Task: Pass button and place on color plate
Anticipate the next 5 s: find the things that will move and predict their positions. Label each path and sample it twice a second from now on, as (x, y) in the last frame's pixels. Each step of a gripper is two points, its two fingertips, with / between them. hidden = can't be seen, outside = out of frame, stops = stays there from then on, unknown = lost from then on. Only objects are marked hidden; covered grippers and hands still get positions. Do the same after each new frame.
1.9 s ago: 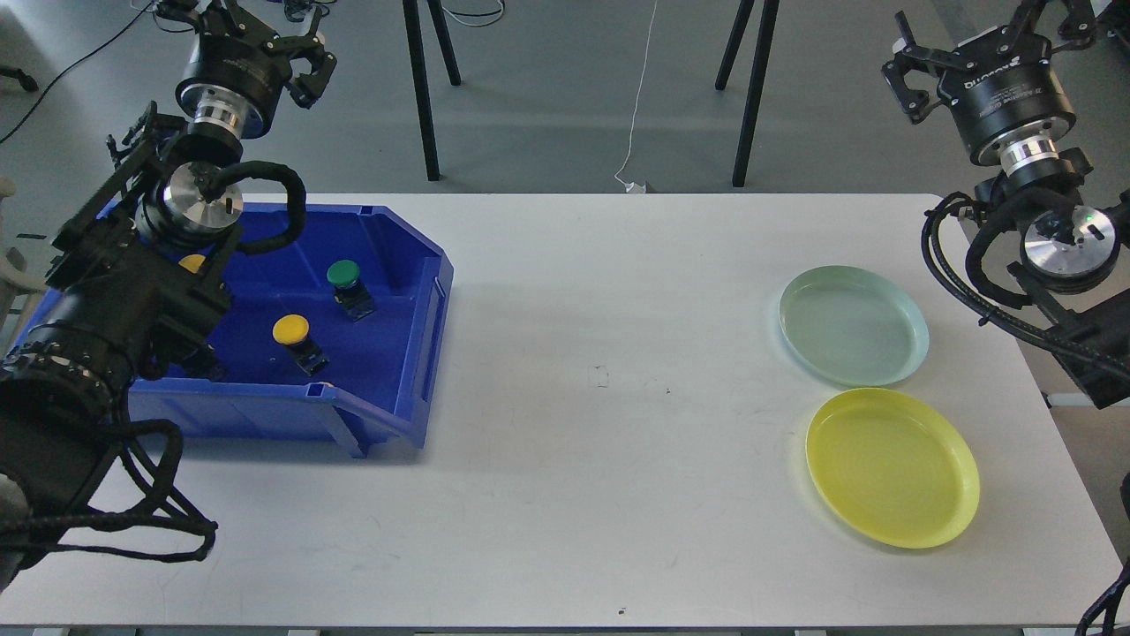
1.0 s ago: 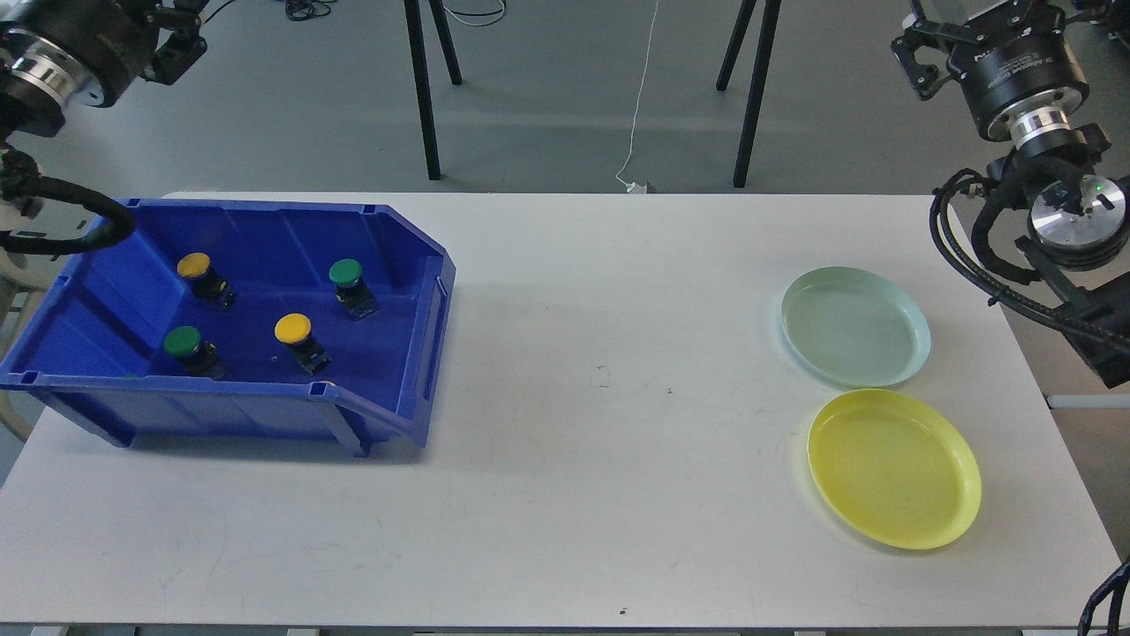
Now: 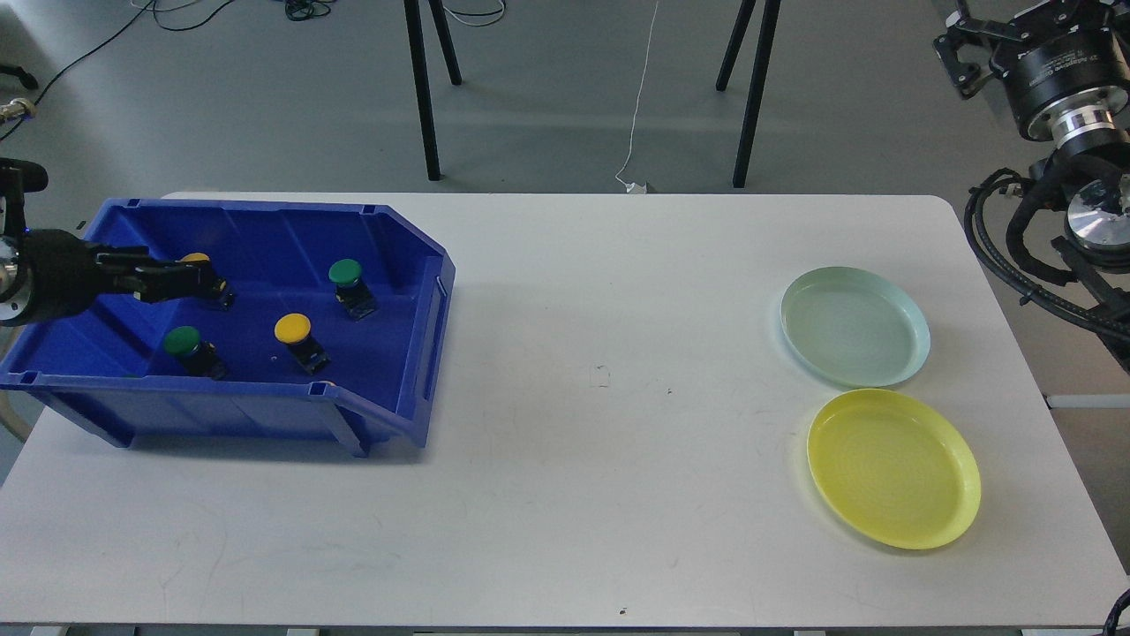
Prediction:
green push button: (194, 352) (194, 352) (194, 352) (194, 352) (197, 352) (198, 352) (174, 251) (223, 69) (447, 60) (526, 86) (550, 106)
robot's left gripper: (198, 272)/(138, 262) (214, 301)/(156, 296) (214, 319)/(162, 314) (212, 339)/(159, 334) (198, 349)/(160, 344) (193, 347)/(172, 344) (175, 239)/(152, 237) (158, 19)/(144, 29) (450, 46)/(444, 66) (542, 101)/(534, 121) (546, 111)/(538, 131)
robot's right gripper: outside outside outside outside outside outside outside outside outside/(805, 36) (677, 77)/(666, 131) (625, 89)/(624, 133)

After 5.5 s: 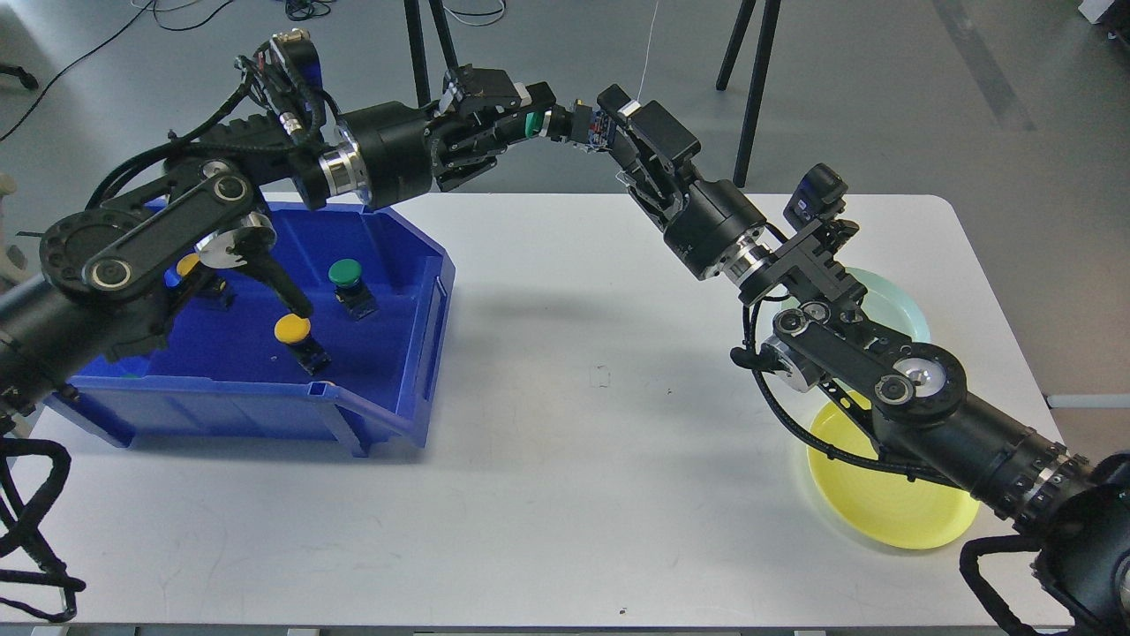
green push button: (572, 125) (571, 128) (570, 131) (571, 131) (670, 97) (802, 190) (847, 256) (851, 297) (831, 326) stops
robot's left gripper: (545, 113)/(537, 132) (551, 117)/(543, 137) (547, 115)/(538, 137) (547, 101)/(525, 154) (498, 50)/(486, 118) (422, 20)/(427, 97) (449, 34)/(451, 110) (448, 34)/(450, 110) (437, 21)/(441, 102) (410, 55)/(388, 111) (305, 204)/(245, 191)
robot's right gripper: (604, 97)/(606, 138) (592, 97)/(595, 130) (571, 119)/(573, 133) (575, 120)/(576, 125) (649, 78)/(649, 83) (811, 176)/(813, 180) (886, 260)/(890, 266) (869, 256)/(885, 281) (967, 152)/(976, 192) (1059, 13)/(1000, 83) (1067, 2)/(986, 71)

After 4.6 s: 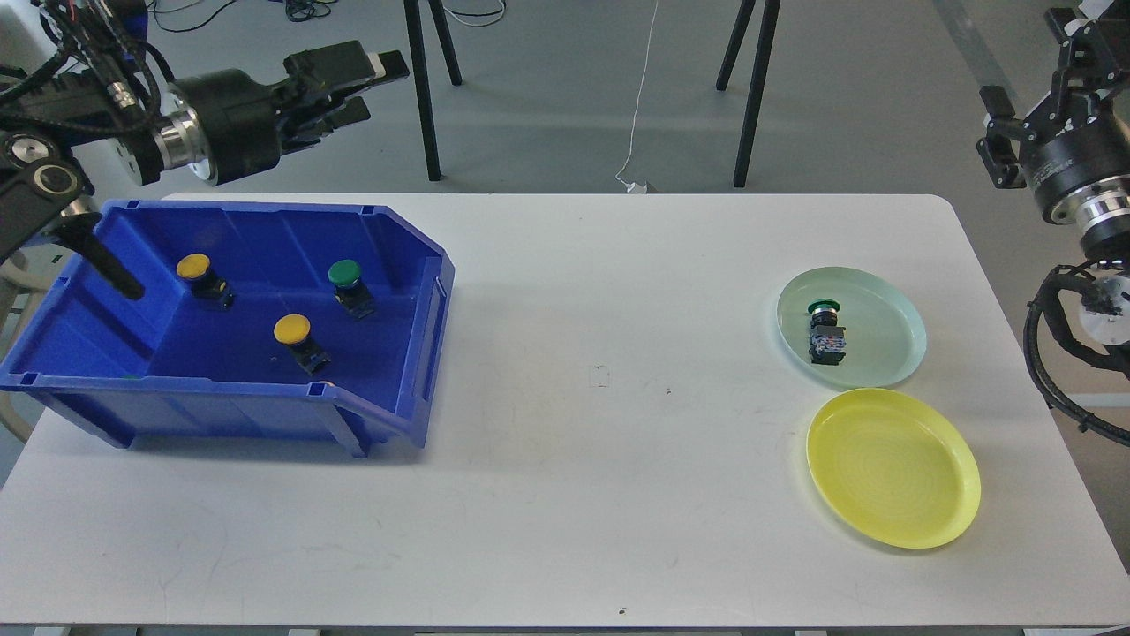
yellow push button: (302, 345) (302, 345) (302, 345) (302, 345) (302, 345) (299, 341) (315, 264) (387, 76) (579, 107) (607, 115) (636, 122)
robot's left gripper: (388, 95)/(348, 129) (300, 225)/(244, 208) (307, 306)/(255, 285) (318, 328)/(273, 306) (304, 336)/(268, 319) (294, 335)/(274, 325) (299, 268)/(278, 259) (371, 49)/(359, 59) (564, 104)/(551, 114) (596, 99)/(581, 109) (617, 117)/(602, 125)
robot's right gripper: (1050, 12)/(988, 82) (1092, 6)/(1000, 71) (1083, 13)/(978, 64) (1049, 23)/(948, 73) (1047, 26)/(947, 75) (1048, 25)/(948, 75) (1060, 15)/(957, 66) (956, 14)/(866, 79) (763, 66)/(706, 135) (691, 85)/(642, 154) (662, 99)/(636, 139)

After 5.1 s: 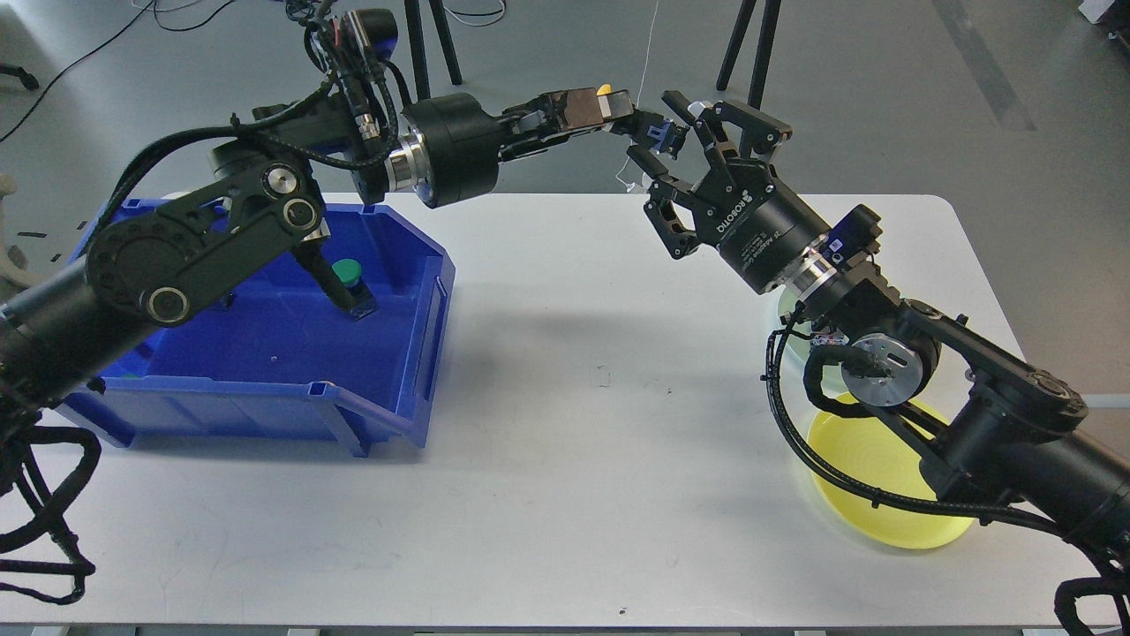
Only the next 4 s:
yellow push button: (641, 124) (664, 138) (759, 185) (850, 243) (913, 381) (919, 432) (879, 488) stops
robot's left gripper: (617, 117)/(601, 125) (620, 124)/(590, 140) (618, 81)/(574, 114) outside/(469, 23) outside outside outside outside outside/(317, 4)
robot's right gripper: (658, 102)/(637, 136) (650, 112)/(641, 125) (687, 112)/(678, 126) (864, 237)/(860, 249) (952, 382)/(953, 393) (943, 393)/(948, 434) (999, 318)/(997, 372) outside/(974, 66) outside/(920, 21)

